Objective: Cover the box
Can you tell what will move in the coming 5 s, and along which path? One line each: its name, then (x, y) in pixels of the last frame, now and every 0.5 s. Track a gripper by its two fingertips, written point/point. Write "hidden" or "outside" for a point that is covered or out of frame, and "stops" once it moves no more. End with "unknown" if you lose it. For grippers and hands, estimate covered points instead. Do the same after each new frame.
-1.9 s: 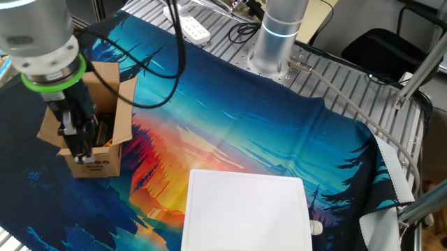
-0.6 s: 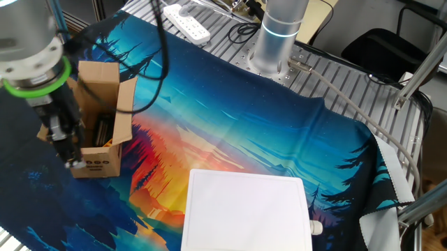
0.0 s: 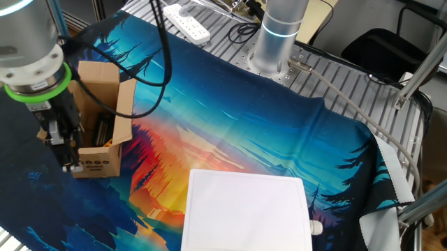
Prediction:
gripper: (77, 169)/(79, 136) (79, 166)/(79, 139) (74, 170)/(77, 139) (72, 174)/(76, 142) (81, 174)/(83, 143) (83, 176)/(85, 149) (85, 175)/(82, 152) (86, 171)/(84, 148) (86, 170)/(85, 146) (83, 172)/(84, 148) (86, 169)/(88, 145)

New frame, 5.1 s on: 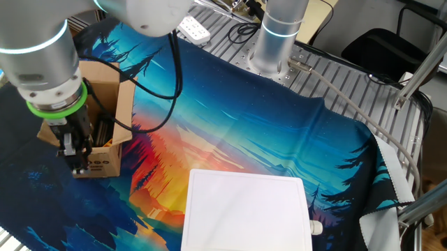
gripper: (86, 169)/(88, 145) (83, 171)/(85, 147) (74, 169)/(77, 137) (70, 169)/(75, 137) (76, 161)/(80, 131) (75, 146)/(78, 118) (78, 143)/(80, 116) (82, 134)/(84, 108) (81, 135)/(83, 109) (83, 141)/(85, 115) (83, 142)/(86, 116)

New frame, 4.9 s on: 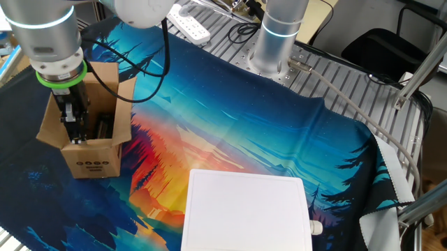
gripper: (84, 143)/(86, 117) (80, 129)/(82, 103) (81, 134)/(84, 108) (84, 145)/(87, 120) (80, 131)/(83, 105) (87, 115)/(89, 90) (86, 115)/(88, 90) (88, 114)/(89, 87) (87, 114)/(90, 89) (87, 114)/(91, 89) (87, 108)/(88, 79)

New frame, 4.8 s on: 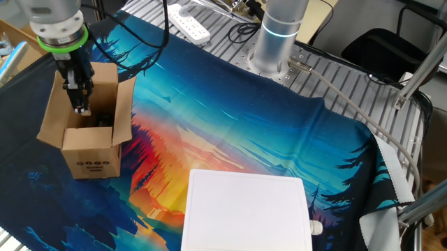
gripper: (88, 112)/(90, 87) (88, 99)/(90, 67) (90, 85)/(92, 56) (92, 81)/(94, 56) (89, 85)/(93, 61) (90, 91)/(93, 70) (85, 102)/(90, 79) (83, 107)/(87, 84) (86, 113)/(91, 90) (91, 117)/(95, 95) (89, 117)/(94, 94)

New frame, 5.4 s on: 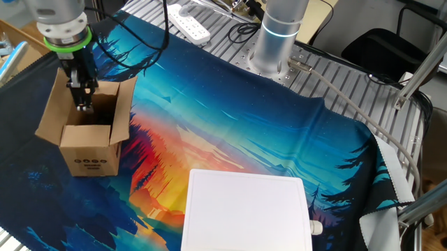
gripper: (91, 111)/(97, 87) (101, 106)/(106, 83) (104, 105)/(106, 82) (106, 105)/(105, 82) (105, 106)/(103, 83) (110, 104)/(101, 83) (113, 102)/(96, 85) (116, 101)/(95, 87) (130, 107)/(110, 93) (136, 112)/(118, 94) (138, 113)/(116, 95)

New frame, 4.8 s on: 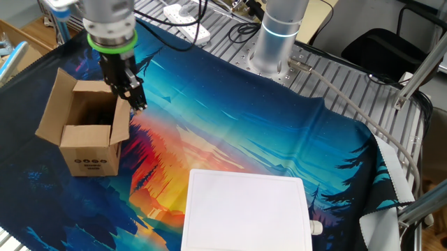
gripper: (137, 112)/(118, 94) (138, 112)/(115, 94) (136, 113)/(110, 98) (134, 116)/(108, 101) (122, 118)/(95, 104) (122, 115)/(94, 101) (120, 115)/(94, 103) (112, 114)/(98, 107) (117, 112)/(96, 101) (116, 111)/(95, 100) (114, 108)/(92, 97)

